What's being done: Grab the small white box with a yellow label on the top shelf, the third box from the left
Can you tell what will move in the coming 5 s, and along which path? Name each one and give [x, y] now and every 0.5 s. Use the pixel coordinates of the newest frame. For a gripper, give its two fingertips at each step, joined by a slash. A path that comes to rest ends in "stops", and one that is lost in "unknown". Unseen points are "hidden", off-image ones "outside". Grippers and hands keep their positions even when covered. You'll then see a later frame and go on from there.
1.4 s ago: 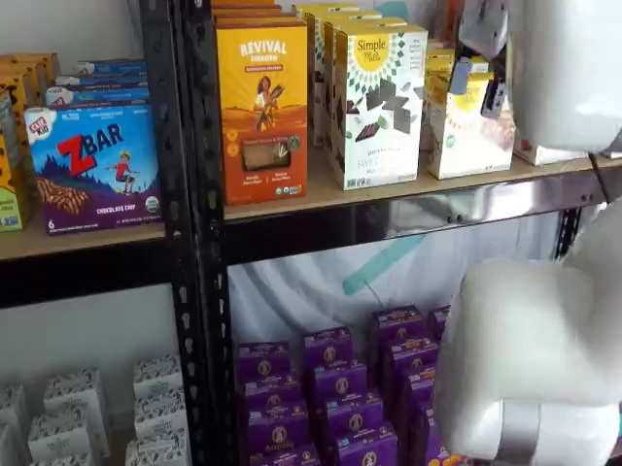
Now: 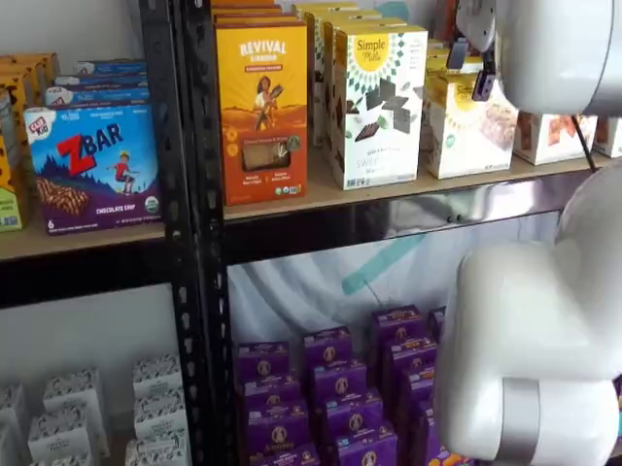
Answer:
small white box with yellow label: [471, 126] [471, 126] [471, 126] [471, 126] [471, 126] [472, 126] [474, 124] [480, 121] [488, 127] [495, 133] [502, 138]
robot gripper: [454, 68]/[480, 100] [458, 74]/[487, 102] [460, 83]/[490, 112] [456, 87]/[483, 116] [453, 92]/[478, 121] [457, 100]/[476, 122] [461, 103]/[474, 118] [467, 99]/[481, 114] [475, 104]/[490, 119] [483, 109]/[498, 125] [490, 113]/[505, 129]

